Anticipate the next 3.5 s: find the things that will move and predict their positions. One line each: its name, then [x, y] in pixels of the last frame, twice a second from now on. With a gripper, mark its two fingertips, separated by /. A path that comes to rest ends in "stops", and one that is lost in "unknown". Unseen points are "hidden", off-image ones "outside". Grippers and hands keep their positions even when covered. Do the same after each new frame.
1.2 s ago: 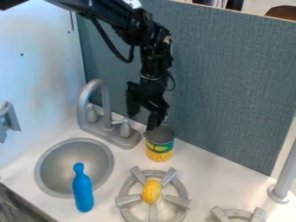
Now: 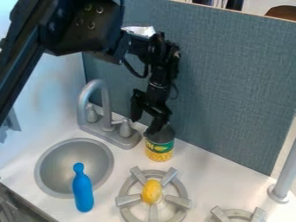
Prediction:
green and yellow corn can: [160, 143] [160, 143] [162, 144] [178, 154] [197, 167] [208, 174] [210, 175] [209, 182]
black robot gripper: [135, 121]/[150, 134] [140, 128]/[158, 139] [144, 133]/[164, 142] [158, 146]/[179, 154] [176, 160]/[197, 167] [186, 164]/[208, 171] [187, 166]/[209, 174] [184, 167]/[206, 177]

